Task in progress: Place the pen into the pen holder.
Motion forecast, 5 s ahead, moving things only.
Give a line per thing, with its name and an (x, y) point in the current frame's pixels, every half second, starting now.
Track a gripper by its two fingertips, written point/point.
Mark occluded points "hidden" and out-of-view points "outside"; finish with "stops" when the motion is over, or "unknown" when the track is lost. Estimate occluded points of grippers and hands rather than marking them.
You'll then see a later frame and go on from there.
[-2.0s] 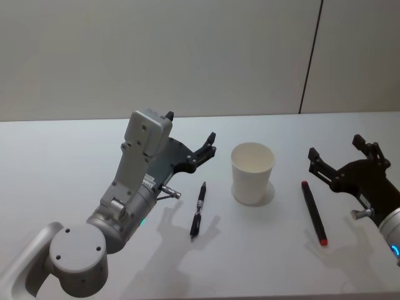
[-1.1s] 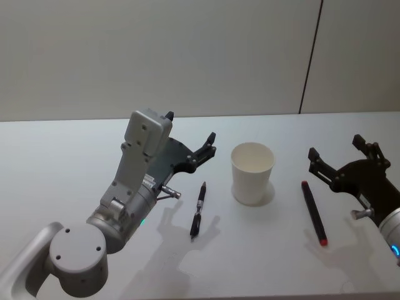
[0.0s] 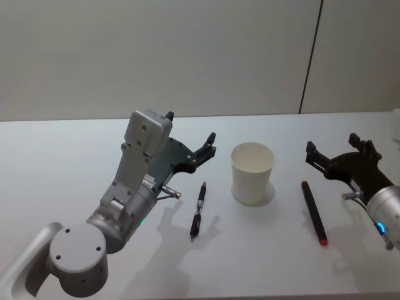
black marker with red ends: (314, 213) (314, 213) (314, 213) (314, 213) (314, 213) (314, 213) (314, 212) (313, 198) (312, 173) (308, 144) (289, 107)
robot's right gripper: (308, 147)/(349, 138) (305, 166)/(343, 161) (299, 186)/(337, 181) (293, 194)/(330, 190) (293, 200)/(329, 196) (301, 205)/(322, 203) (308, 205)/(315, 204) (308, 193)/(315, 192) (308, 167)/(315, 166) (302, 134)/(309, 133) (282, 101)/(290, 98)

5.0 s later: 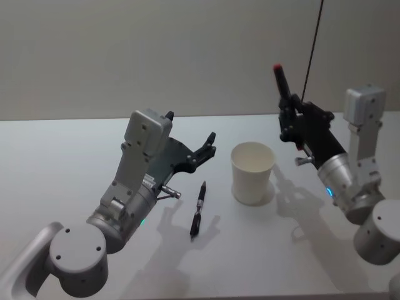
black marker with red ends: (289, 107) (265, 103) (250, 113) (242, 133) (240, 156) (243, 157) stops
robot's left gripper: (170, 116)/(210, 136) (170, 116)/(210, 136) (170, 116)/(210, 136) (170, 116)/(210, 136) (170, 116)/(210, 136) (170, 116)/(210, 136) (170, 116)/(210, 136) (170, 116)/(210, 136) (170, 116)/(210, 136) (169, 121)/(208, 140) (168, 139)/(206, 153)
robot's right gripper: (282, 101)/(290, 98) (257, 97)/(265, 94) (242, 109)/(249, 106) (234, 116)/(241, 112) (225, 122)/(246, 110) (222, 122)/(256, 105) (244, 109)/(281, 95) (288, 110)/(328, 103) (322, 126)/(363, 122) (332, 132)/(374, 128) (335, 134)/(377, 130)

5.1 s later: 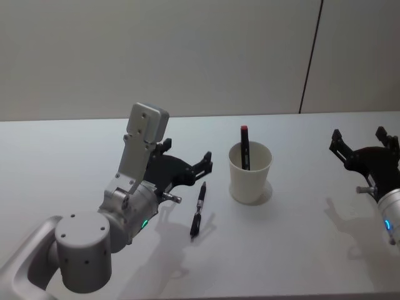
black ballpoint pen: (198, 211) (198, 211) (198, 211) (198, 211) (198, 211) (198, 211) (197, 209) (195, 203) (184, 191) hidden hidden
robot's left gripper: (168, 142)/(206, 156) (174, 168)/(210, 179) (178, 192)/(212, 203) (176, 207)/(209, 220) (179, 217)/(202, 226) (184, 220)/(197, 226) (185, 221)/(194, 225) (182, 213)/(188, 216) (174, 201)/(181, 204) (151, 182)/(158, 185) (152, 156)/(160, 160)

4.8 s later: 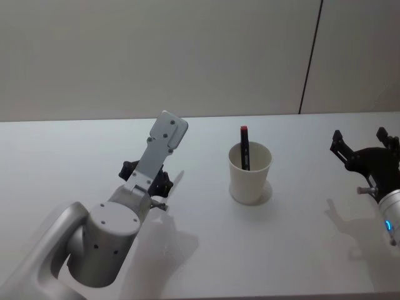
black ballpoint pen: hidden hidden (206, 106) (232, 99) (254, 104) (262, 110) (265, 112) stops
robot's left gripper: (149, 165)/(156, 169) (165, 139)/(172, 143) (189, 121)/(196, 126) (213, 113)/(220, 118) (234, 120)/(241, 126) (241, 124)/(247, 131) (242, 125)/(248, 132) stops
robot's right gripper: (336, 134)/(378, 131) (336, 134)/(378, 131) (336, 134)/(378, 131) (336, 134)/(378, 131) (336, 134)/(378, 131) (331, 134)/(372, 129) (320, 131)/(359, 122) (310, 133)/(345, 118) (307, 134)/(335, 112) (301, 123)/(326, 98) (287, 112)/(314, 90)

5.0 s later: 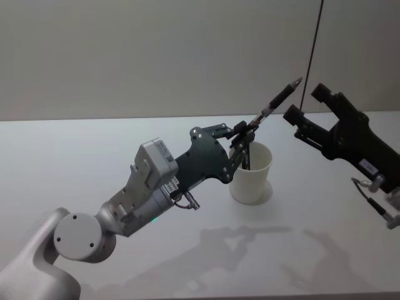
black ballpoint pen: (266, 113) (266, 113) (266, 113) (266, 113) (272, 112) (279, 112) (283, 113) (285, 111) (287, 109) (282, 118) (267, 144)
robot's left gripper: (243, 126)/(249, 133) (243, 126)/(249, 133) (243, 126)/(249, 133) (243, 126)/(249, 133) (243, 126)/(249, 133) (240, 118)/(256, 139) (233, 110)/(263, 148) stops
robot's right gripper: (288, 112)/(314, 90) (276, 109)/(304, 90) (269, 100)/(292, 86) (274, 87)/(283, 82) (276, 81)/(282, 79) (278, 77)/(283, 75) (279, 75)/(284, 73) (286, 72)/(292, 70) (288, 72)/(294, 70) (278, 77)/(284, 75) (264, 82)/(271, 79)

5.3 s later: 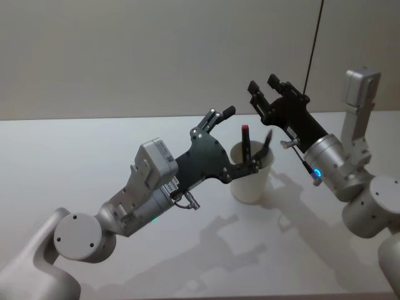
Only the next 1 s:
black ballpoint pen: (258, 159) (256, 164) (254, 168)
robot's right gripper: (252, 85)/(267, 79) (239, 90)/(271, 78) (237, 91)/(271, 79)

